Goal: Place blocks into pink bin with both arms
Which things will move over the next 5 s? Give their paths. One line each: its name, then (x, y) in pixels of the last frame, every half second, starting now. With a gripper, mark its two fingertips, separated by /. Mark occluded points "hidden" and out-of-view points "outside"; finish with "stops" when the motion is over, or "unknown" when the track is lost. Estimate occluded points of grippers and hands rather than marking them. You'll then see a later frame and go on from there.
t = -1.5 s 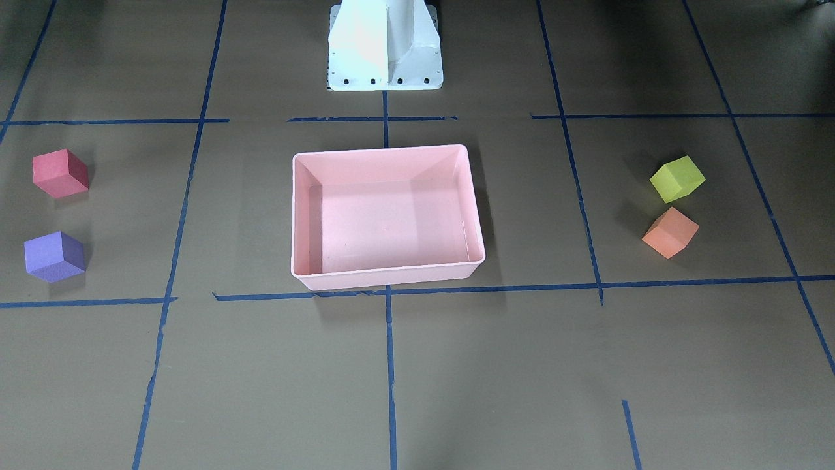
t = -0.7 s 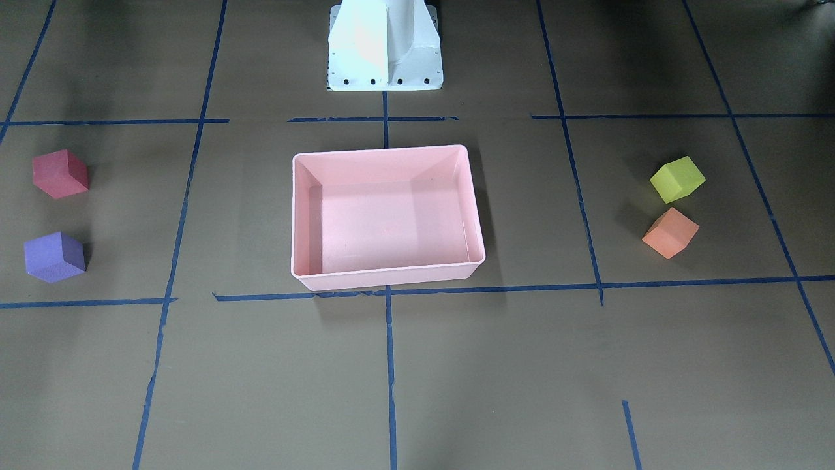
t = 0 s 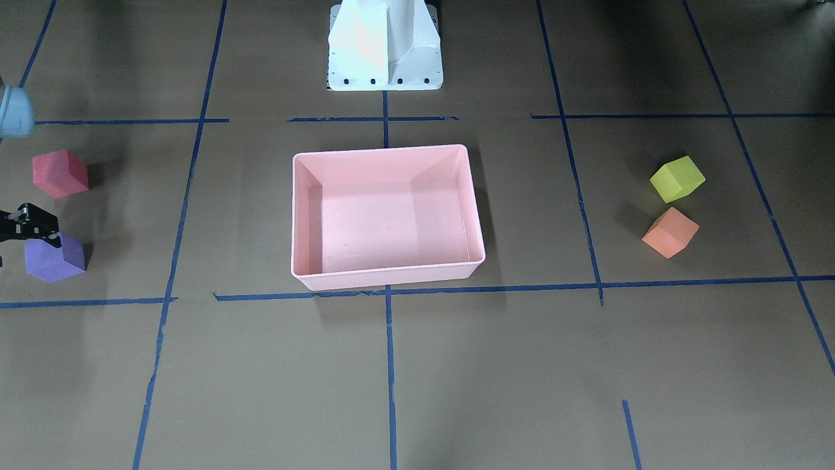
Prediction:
purple block: (55, 257) (61, 258) (68, 260) (114, 257) (247, 239) (386, 220) (398, 218) stops
robot's left gripper: outside outside outside outside outside outside outside/(801, 155) (784, 223)/(737, 197) (737, 242)/(694, 216) (700, 240)/(661, 215) (687, 241)/(650, 216)
robot's right gripper: (57, 244)/(3, 262) (78, 243)/(28, 260) (91, 251)/(58, 263) (137, 249)/(101, 259) (280, 229)/(246, 231) (404, 199)/(370, 194) (412, 191)/(361, 187) (333, 194)/(279, 198) (299, 191)/(243, 198) stops

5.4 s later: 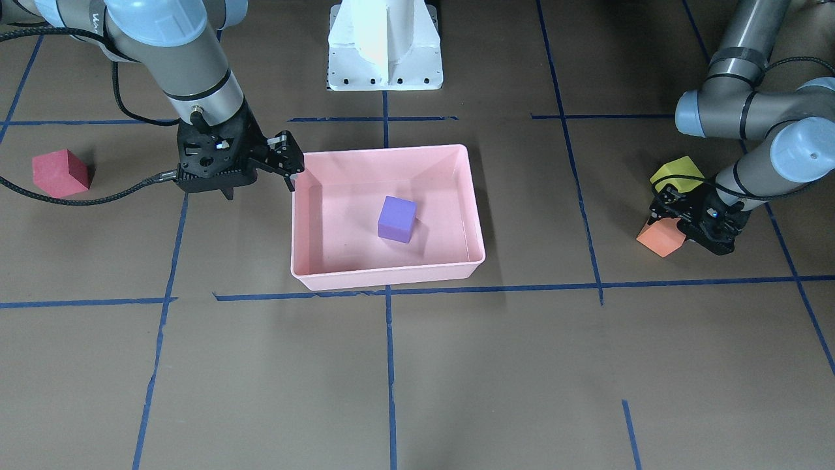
red block: (60, 174) (60, 174) (60, 174) (60, 174) (60, 174) (59, 175) (58, 176) (69, 178) (119, 184) (170, 190) (261, 182)
orange block: (664, 232) (645, 245) (563, 238) (480, 231) (419, 227) (422, 230) (424, 234) stops
robot's left gripper: (676, 240)/(650, 223) (658, 248)/(630, 236) (589, 239)/(557, 233) (487, 215)/(451, 212) (487, 210)/(434, 204) (486, 208)/(433, 202) (486, 207)/(433, 201) (486, 207)/(434, 201) (493, 206)/(441, 198) (552, 206)/(502, 189) (643, 204)/(594, 181)
robot's right gripper: (291, 188)/(234, 196) (255, 193)/(197, 204) (152, 181)/(91, 198) (77, 157)/(16, 176) (63, 160)/(8, 176) (83, 165)/(32, 178) (81, 166)/(32, 178) (77, 173)/(43, 182) (107, 176)/(74, 185) (181, 187)/(148, 194) (286, 172)/(251, 174)

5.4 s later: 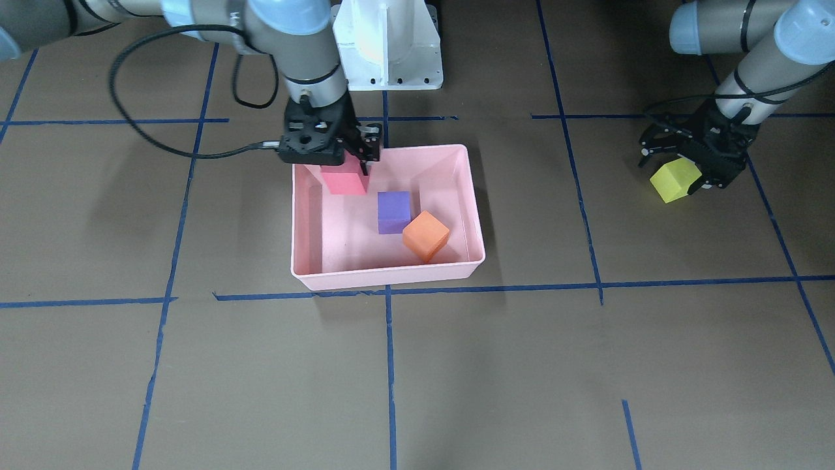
red block: (344, 174) (346, 182) (348, 190) stops
yellow block: (677, 179) (677, 179) (677, 179) (677, 179) (677, 179) (677, 179) (665, 185) (645, 196) (624, 206) (584, 210) (526, 207)
robot's left gripper: (687, 192)/(642, 167) (715, 168)/(672, 149) (720, 153)/(681, 154) (717, 156)/(680, 162) (706, 168)/(670, 175) (693, 168)/(656, 175) (687, 173)/(653, 179) (673, 180)/(649, 183) (646, 197)/(623, 198) (563, 204)/(535, 204) (457, 175)/(429, 175)
robot's right gripper: (364, 172)/(327, 170) (383, 169)/(333, 165) (371, 163)/(321, 160) (365, 163)/(316, 160) (362, 163)/(312, 161) (357, 163)/(308, 162) (354, 161)/(304, 160) (351, 163)/(301, 162) (321, 171)/(268, 174) (216, 189)/(157, 199) (50, 191)/outside

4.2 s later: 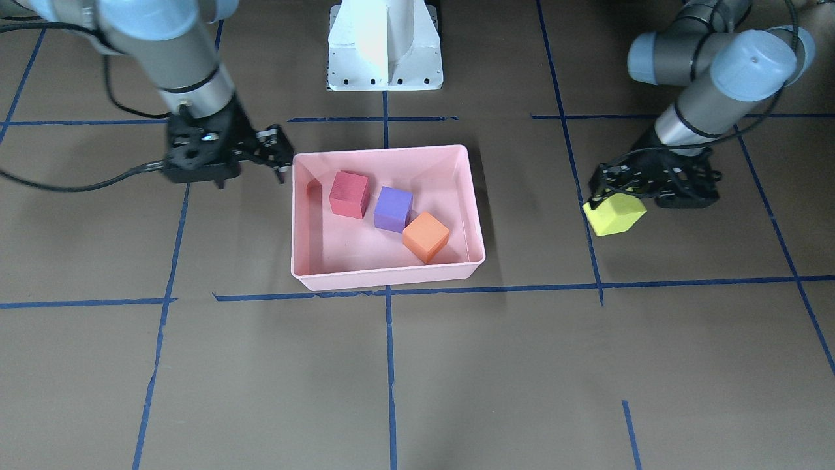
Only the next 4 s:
yellow block: (614, 211) (556, 209) (498, 206) (440, 203) stops
robot's left gripper: (614, 207)/(589, 207) (505, 190)/(476, 190) (448, 167)/(412, 166) (517, 160)/(468, 155) (669, 186)/(614, 172) outside/(797, 152) outside outside outside
robot's right gripper: (281, 180)/(225, 185) (138, 195)/(76, 209) outside outside outside outside stops

